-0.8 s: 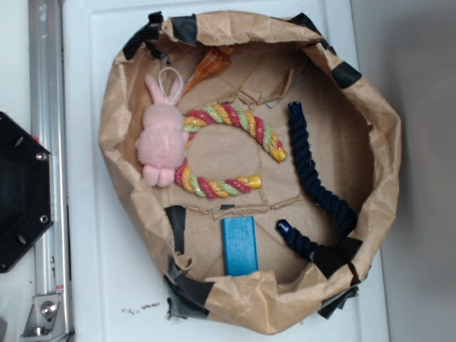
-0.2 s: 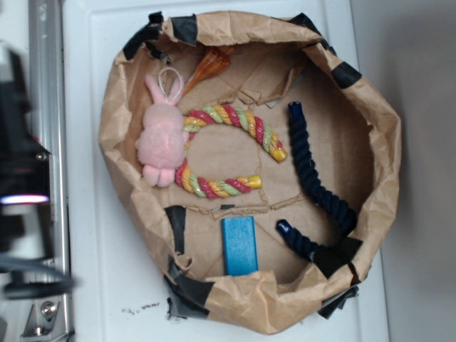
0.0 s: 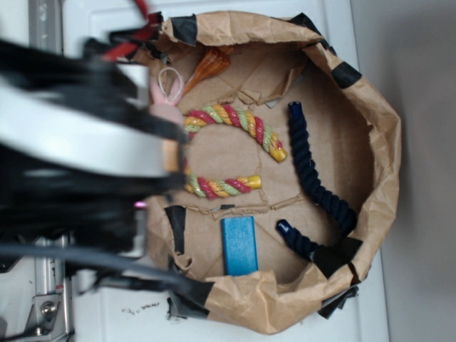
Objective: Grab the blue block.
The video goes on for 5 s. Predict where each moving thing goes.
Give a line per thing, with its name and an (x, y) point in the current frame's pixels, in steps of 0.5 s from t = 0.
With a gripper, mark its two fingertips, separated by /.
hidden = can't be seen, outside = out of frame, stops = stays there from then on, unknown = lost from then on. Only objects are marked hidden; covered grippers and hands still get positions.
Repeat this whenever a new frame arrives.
blue block: (240, 249) (240, 249) (240, 249) (240, 249) hidden hidden hidden hidden (243, 261) stops
robot's right gripper: (127, 122)/(123, 227) (251, 118)/(232, 200) (288, 164)/(249, 225) (254, 216)/(211, 267) (261, 237)/(208, 273) (267, 251)/(206, 278) (271, 259)/(204, 275) (268, 269)/(203, 278) (282, 252)/(220, 264) (283, 219)/(225, 242) (249, 186)/(208, 241)

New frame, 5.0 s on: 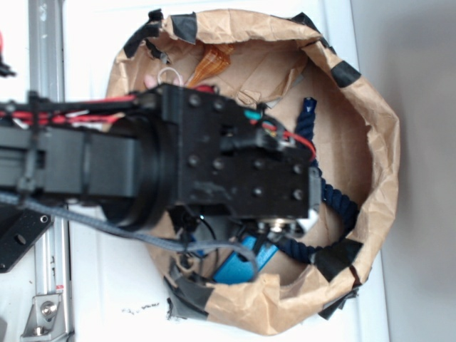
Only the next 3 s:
blue block: (244, 261) (244, 261) hidden hidden hidden (235, 268) hidden
robot's right gripper: (249, 186)/(208, 241) (241, 186)/(241, 255) (241, 186)/(241, 255) (254, 224)/(270, 291) (243, 242)/(265, 306) (236, 233)/(256, 288) (254, 172)/(268, 218)

